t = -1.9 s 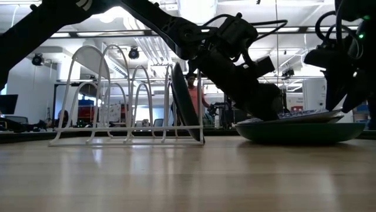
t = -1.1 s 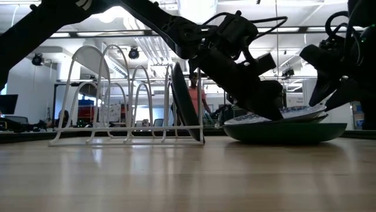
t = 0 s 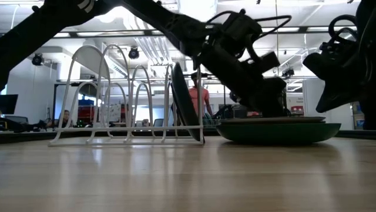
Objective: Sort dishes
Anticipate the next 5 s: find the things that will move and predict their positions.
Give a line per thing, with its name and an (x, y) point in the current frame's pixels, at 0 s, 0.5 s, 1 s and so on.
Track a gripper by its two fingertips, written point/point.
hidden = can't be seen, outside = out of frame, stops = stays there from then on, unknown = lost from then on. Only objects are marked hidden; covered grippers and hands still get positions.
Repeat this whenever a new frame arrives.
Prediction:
white plate with blue pattern: (273, 120) (271, 121) (278, 121) (285, 121) (285, 121) (284, 121) (283, 121) stops
black plate: (274, 126) (273, 126) (278, 126) (284, 126) (285, 126) (283, 126) stops
robot's left gripper: (276, 114)/(287, 118) (255, 122)/(261, 128) (266, 131)/(273, 135) (273, 127)/(280, 131) (274, 127)/(281, 130) (275, 125)/(283, 129) (280, 111)/(289, 113) (262, 110)/(269, 111) (241, 117)/(239, 120) (241, 106)/(239, 109) (238, 110)/(231, 112)
robot's right gripper: (320, 112)/(320, 112) (338, 115)/(338, 115) (328, 116)/(335, 117) (324, 114)/(344, 119) (317, 114)/(335, 120) (313, 115)/(329, 121) (313, 114)/(325, 119) (322, 120)/(324, 121) (317, 115)/(318, 115) (291, 98)/(291, 98) (289, 114)/(289, 114)

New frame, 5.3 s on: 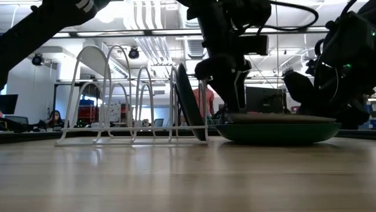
white plate with blue pattern: (281, 119) (282, 118) (284, 116) (285, 115) (286, 114) (286, 110) (288, 107) (289, 106) (288, 105) (286, 104) (284, 102)
black plate: (281, 126) (281, 126) (283, 125) (284, 124) (285, 123) (286, 119) (287, 119) (287, 119) (286, 121) (284, 124) (282, 125)
robot's left gripper: (241, 108)/(235, 112) (239, 114)/(233, 122) (246, 109)/(242, 118) (241, 111)/(238, 116) (247, 108)/(246, 112) (249, 105)/(249, 107) (251, 105)/(251, 106) (252, 106)/(252, 107) stops
robot's right gripper: (294, 126)/(294, 126) (294, 128)/(294, 128) (295, 128)/(295, 128) (294, 127)/(294, 127) (293, 125)/(293, 125) (291, 124)/(291, 124) (291, 122)/(291, 122) (290, 118)/(290, 118) (287, 112)/(287, 112) (282, 106)/(285, 107) (278, 98)/(283, 100)

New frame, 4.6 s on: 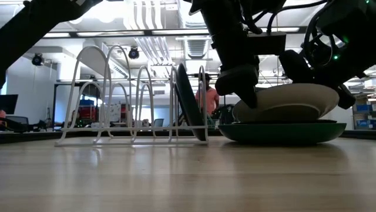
white plate with blue pattern: (286, 104) (284, 102) (282, 101) (282, 100) (282, 100) (281, 100) (281, 100) (283, 99) (283, 97) (281, 92) (282, 83)
robot's left gripper: (252, 107)/(252, 108) (253, 107)/(253, 107) (253, 107)/(253, 107) (253, 102)/(253, 103) (252, 103)/(252, 103) (253, 102)/(253, 102) (253, 102)/(253, 102) (258, 99)/(258, 101) (259, 94)/(259, 101) (255, 67)/(257, 77) (241, 40)/(243, 49)
robot's right gripper: (281, 105)/(284, 107) (277, 95)/(283, 97) (277, 89)/(285, 92) (290, 71)/(294, 73) (308, 75)/(303, 74) (309, 95)/(300, 86) (299, 110)/(292, 98) (296, 107)/(295, 105) (293, 102)/(293, 101) (291, 95)/(291, 94) (288, 81)/(288, 80)

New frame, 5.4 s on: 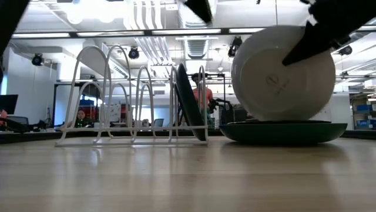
white plate with blue pattern: (283, 74) (261, 30) (217, 3) (171, 0) (160, 10) (158, 22) (156, 34) (155, 43) (153, 52) (153, 62) (154, 73)
robot's left gripper: (206, 12)/(206, 16) outside outside outside outside outside outside outside outside stops
robot's right gripper: (283, 61)/(283, 61) (264, 14)/(265, 15) outside outside outside outside (153, 14)/(155, 15) (148, 35)/(150, 35) (148, 37)/(150, 38) (150, 48)/(152, 49) (150, 55)/(152, 56)

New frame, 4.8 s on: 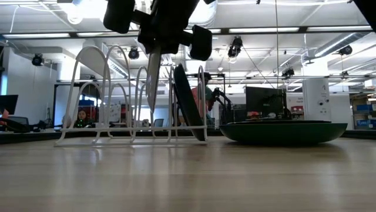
white plate with blue pattern: (153, 71) (154, 77) (153, 96) (153, 97) (153, 98) (154, 99) (157, 101) stops
robot's right gripper: (150, 52)/(152, 52) (150, 60)/(151, 60) (148, 75)/(149, 75) (147, 77)/(151, 77) (145, 75)/(152, 77) (137, 67)/(152, 72) (129, 53)/(146, 60) (139, 21)/(157, 30) (208, 38)/(224, 38) (240, 34)/(253, 34) (266, 65)/(276, 65)

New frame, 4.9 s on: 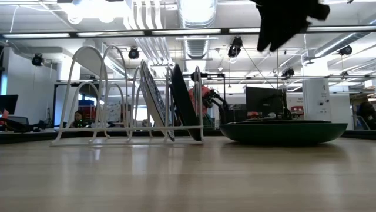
black plate: (280, 125) (280, 125) (280, 125) (279, 126) (279, 126) (279, 126) (280, 126) (280, 125) (277, 113) (281, 100) (285, 90)
robot's left gripper: outside outside (130, 4)/(134, 1) outside outside outside (127, 1)/outside (127, 1)/outside (141, 2)/outside (175, 9)/(179, 8) (226, 22)/(227, 27)
robot's right gripper: (260, 54)/(271, 54) (277, 103)/(283, 101) (280, 121)/(283, 117) (277, 122)/(279, 118) (277, 123)/(278, 118) (279, 133)/(279, 126) (279, 133)/(279, 130) (277, 129)/(277, 128) (268, 104)/(268, 104) (273, 66)/(273, 66) (279, 54)/(279, 54)

